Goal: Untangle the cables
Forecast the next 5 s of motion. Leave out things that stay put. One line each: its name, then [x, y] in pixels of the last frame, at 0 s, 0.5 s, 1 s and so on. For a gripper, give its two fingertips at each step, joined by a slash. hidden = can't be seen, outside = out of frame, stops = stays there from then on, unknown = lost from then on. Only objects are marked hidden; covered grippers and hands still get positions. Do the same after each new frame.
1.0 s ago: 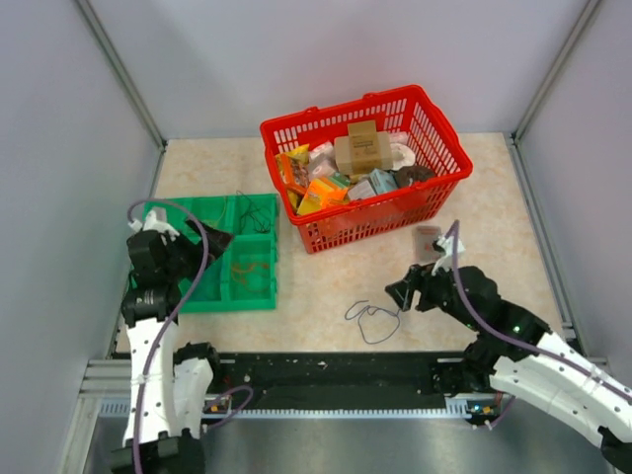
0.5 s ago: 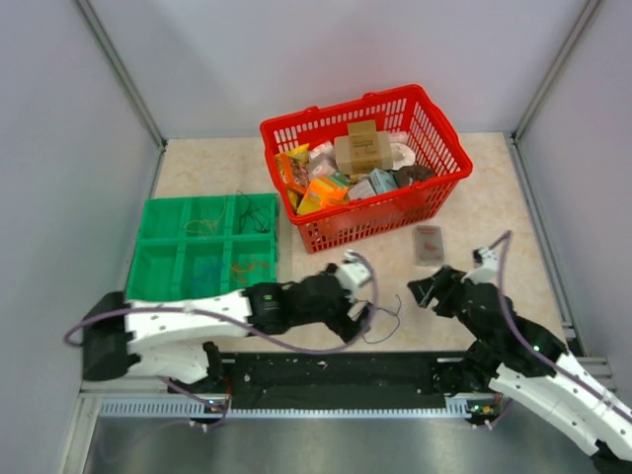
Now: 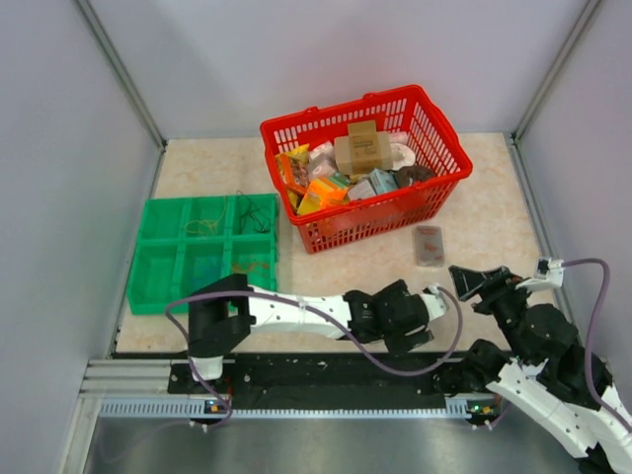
thin dark purple cable: hidden [376, 317] [357, 302] [317, 288] [252, 268] [177, 259] [157, 267] [157, 273] [158, 276] hidden hidden
robot's left gripper: [386, 307]/[402, 340] [373, 294]/[392, 323] [363, 302]/[372, 311] [344, 284]/[344, 284] [240, 217]/[240, 217] [141, 223]/[141, 223] [138, 252]/[138, 252] [148, 262]/[148, 262] [161, 274]/[158, 241] [239, 190]/[258, 173] [229, 153]/[244, 199]
robot's right gripper: [453, 266]/[472, 272] [453, 268]/[473, 274] [453, 268]/[473, 274] [452, 268]/[472, 274] [452, 268]/[472, 274] [451, 269]/[471, 275] [454, 268]/[475, 273] [450, 267]/[470, 272] [443, 265]/[463, 270] [429, 254]/[462, 255] [497, 214]/[538, 206]

